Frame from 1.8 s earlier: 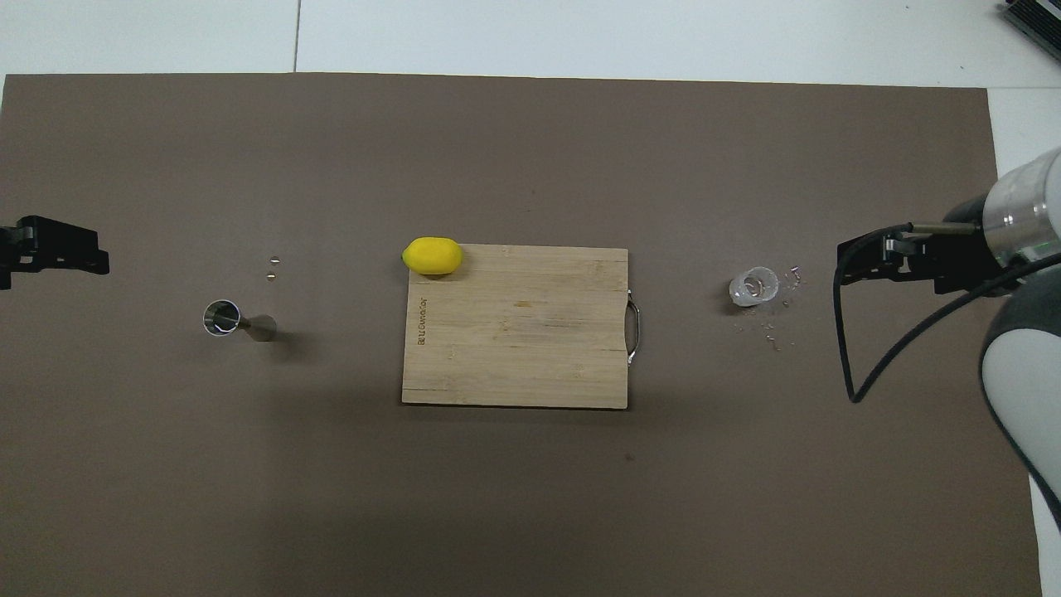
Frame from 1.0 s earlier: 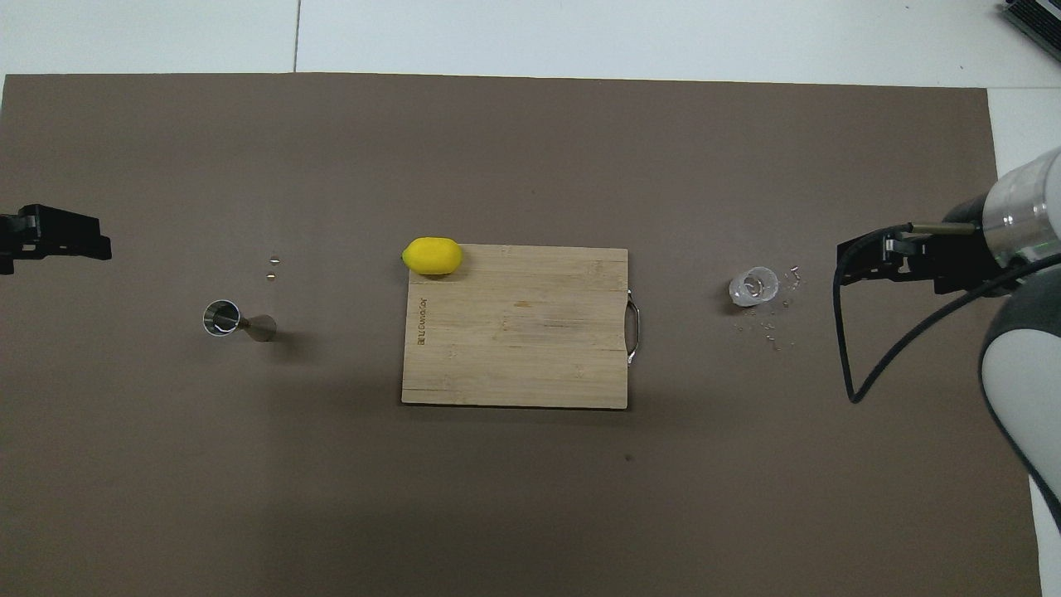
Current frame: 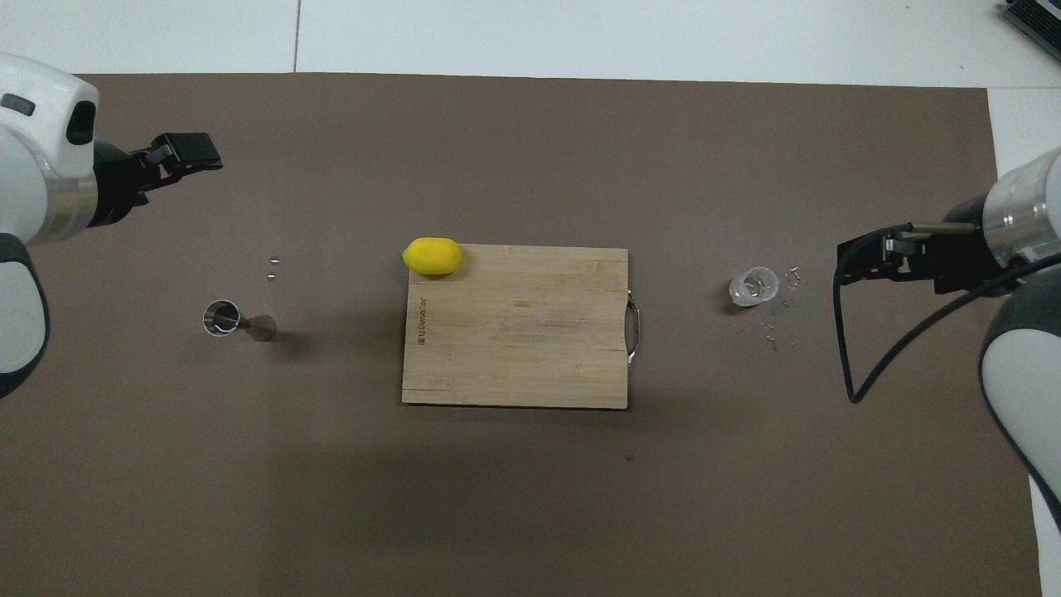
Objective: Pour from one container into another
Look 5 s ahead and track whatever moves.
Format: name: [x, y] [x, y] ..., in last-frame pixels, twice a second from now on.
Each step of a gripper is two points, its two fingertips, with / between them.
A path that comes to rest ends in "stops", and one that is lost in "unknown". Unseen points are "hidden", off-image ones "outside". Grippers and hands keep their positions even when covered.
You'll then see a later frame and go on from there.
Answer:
robot's left gripper: [212, 156]/[144, 191] [210, 158]/[143, 194] [202, 156]/[136, 192] [248, 210]/[178, 241] [253, 226]/[189, 262] [207, 228]/[156, 253] [178, 262]/[145, 257] [169, 298]/[157, 257] [197, 322]/[190, 259] [200, 341]/[192, 279] [217, 348]/[209, 286]

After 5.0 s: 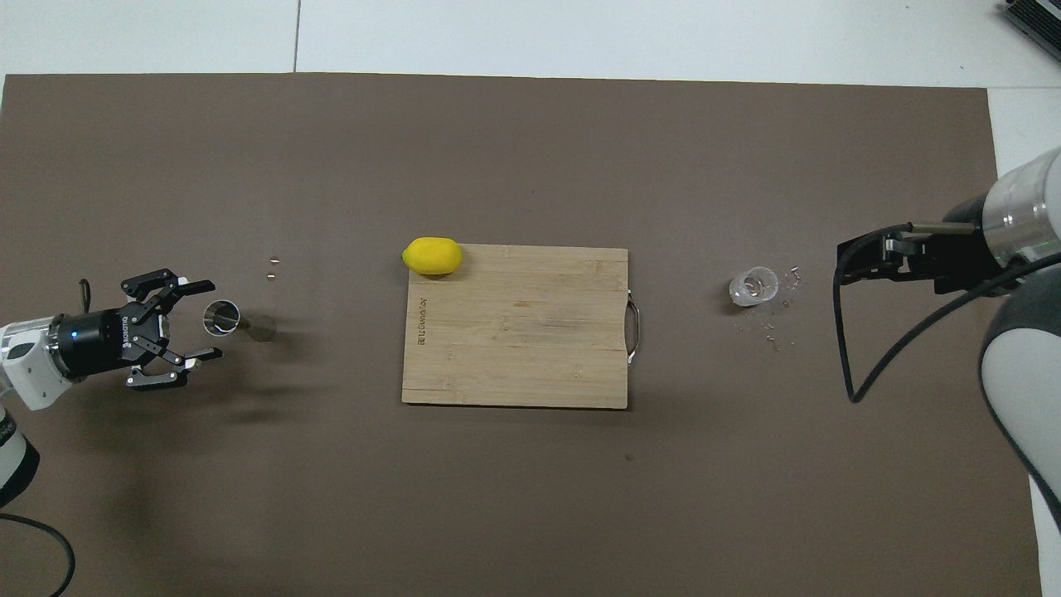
metal jigger: [237, 322] [237, 322] [237, 322] [237, 320] [262, 300] [335, 293] [438, 302] [515, 307] [546, 310] stops
robot's left gripper: [216, 348]/[209, 286] [222, 351]/[214, 290] [227, 345]/[219, 290] [230, 331]/[225, 298] [229, 308]/[225, 273] [331, 300]/[333, 262] [436, 315]/[433, 276] [544, 312]/[531, 277] [561, 314]/[545, 282] stops
robot's right gripper: [928, 283]/[840, 275] [928, 285]/[840, 277] [928, 286]/[840, 278] [929, 286]/[840, 277] [930, 282]/[842, 266] [915, 277]/[835, 241] [889, 272]/[839, 211] [840, 304]/[811, 241] [818, 309]/[800, 247] [807, 310]/[797, 251] [795, 308]/[784, 252]

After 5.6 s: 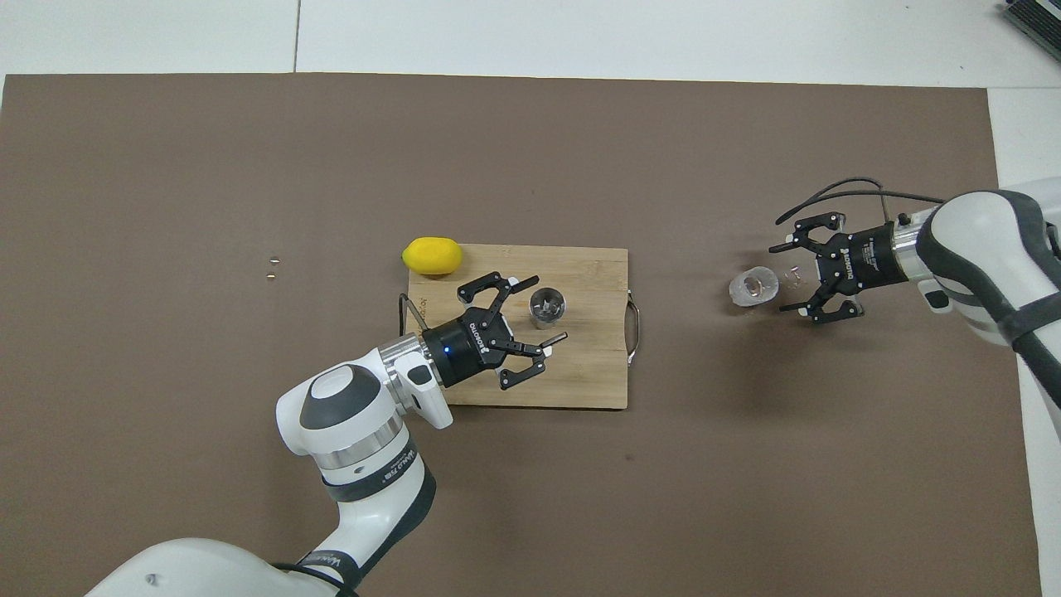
small clear cup: [753, 289] [753, 289] [753, 289] [752, 288] [749, 284] [727, 272] [665, 255] [633, 252] [607, 256] [589, 267] [580, 275]
robot's left gripper: [564, 326]/[539, 279] [523, 320]/[493, 264] [459, 324]/[436, 264] [354, 354]/[348, 291] [221, 373]/[237, 308] [151, 367]/[172, 299] [105, 352]/[119, 279] [105, 309]/[87, 231] [113, 311]/[59, 264] [80, 287]/outside [76, 267]/outside
robot's right gripper: [773, 307]/[763, 254] [760, 310]/[751, 259] [750, 313]/[744, 262] [744, 310]/[739, 267] [736, 299]/[733, 268] [704, 280]/[703, 247] [654, 274]/[654, 239] [623, 274]/[623, 238] [600, 279]/[597, 243] [590, 286]/[580, 251] [582, 287]/[568, 254]

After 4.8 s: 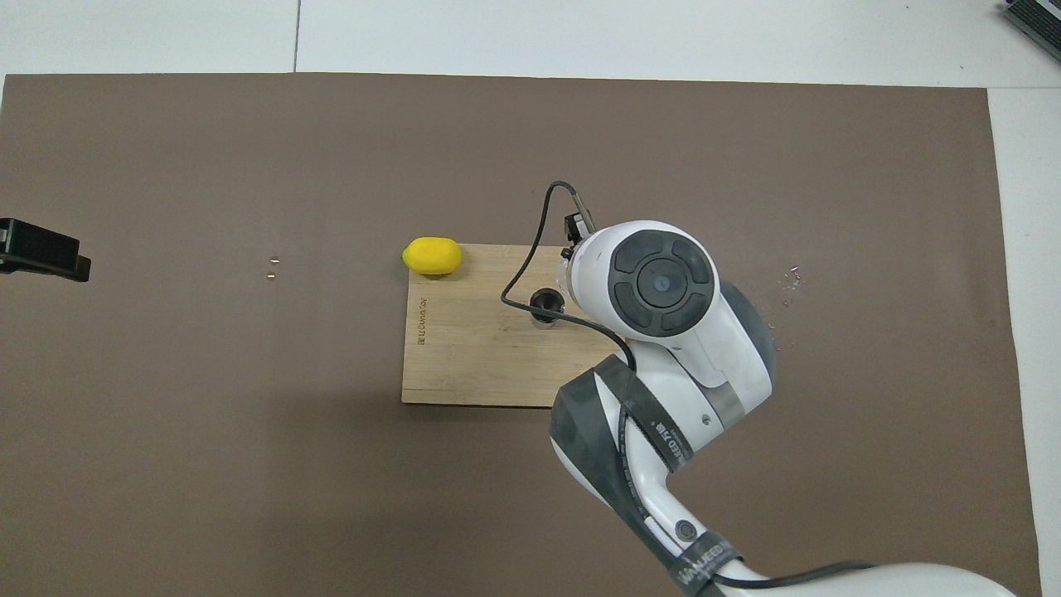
small clear cup: [582, 274] hidden hidden [592, 270] [590, 271] [592, 270] hidden [619, 275] [682, 278] [749, 291] [764, 300]
robot's right gripper: [586, 286]/[573, 252] [579, 287]/[563, 254] [586, 283]/[566, 252] [590, 287]/[568, 258] [586, 291]/[563, 262] [586, 294]/[564, 264] [588, 298]/[574, 264] [615, 291]/[609, 255] [686, 292]/[682, 260] [743, 305]/[740, 274] [754, 319]/[750, 280]

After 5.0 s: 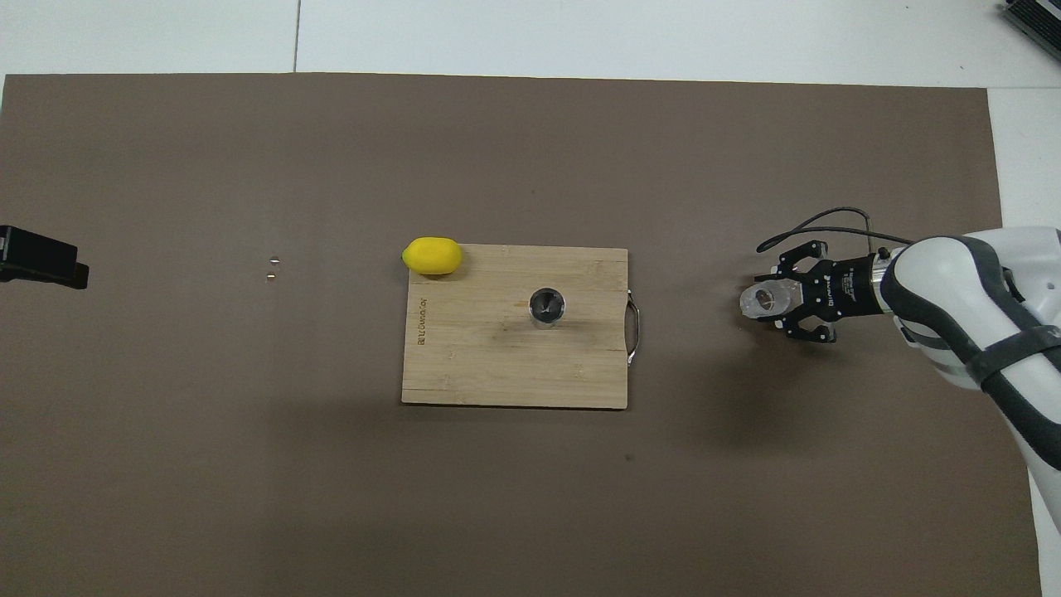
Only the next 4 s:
robot's right gripper: [752, 317]/[749, 282] [778, 317]/[776, 258] [798, 327]/[779, 266] [772, 326]/[716, 294] [817, 264]/[746, 246] [920, 235]/[832, 218] [975, 297]/[880, 286] stops

